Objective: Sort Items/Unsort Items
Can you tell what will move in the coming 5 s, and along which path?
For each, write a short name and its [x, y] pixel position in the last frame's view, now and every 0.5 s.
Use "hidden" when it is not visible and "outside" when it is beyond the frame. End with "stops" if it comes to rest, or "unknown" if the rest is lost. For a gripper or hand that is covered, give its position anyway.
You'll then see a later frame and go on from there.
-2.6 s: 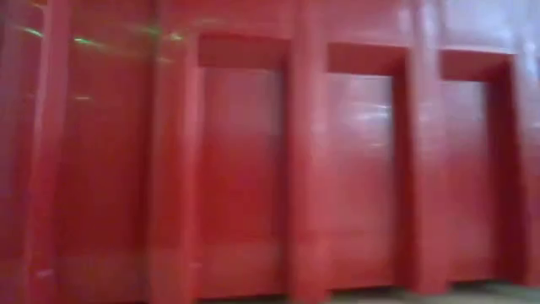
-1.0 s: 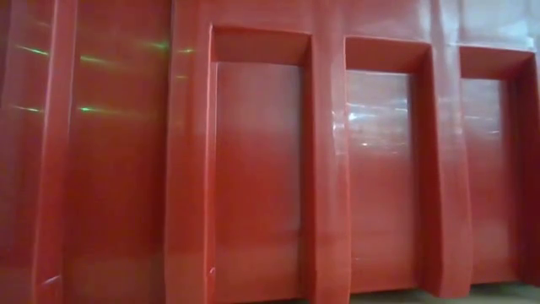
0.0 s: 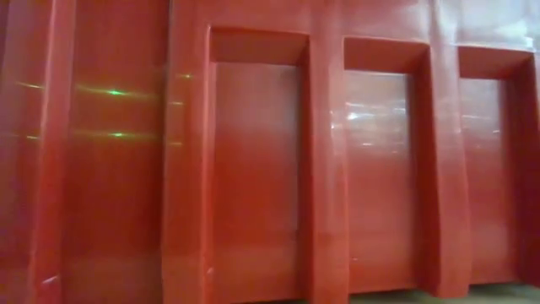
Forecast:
red ribbed plastic bin: [274, 148] [268, 140] [263, 134] [263, 139] [263, 144] [266, 144] [267, 139] stops

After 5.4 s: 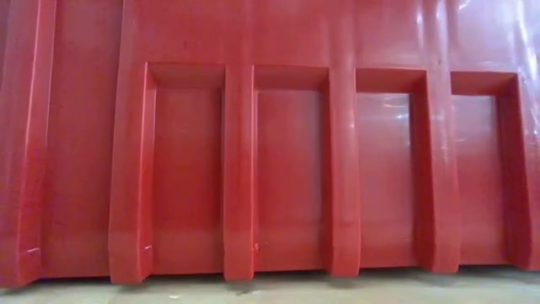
red ribbed plastic bin: [267, 137] [273, 134] [278, 132] [278, 135] [278, 138] [278, 139] [280, 139] [280, 139] [280, 139] [280, 139] [286, 140]

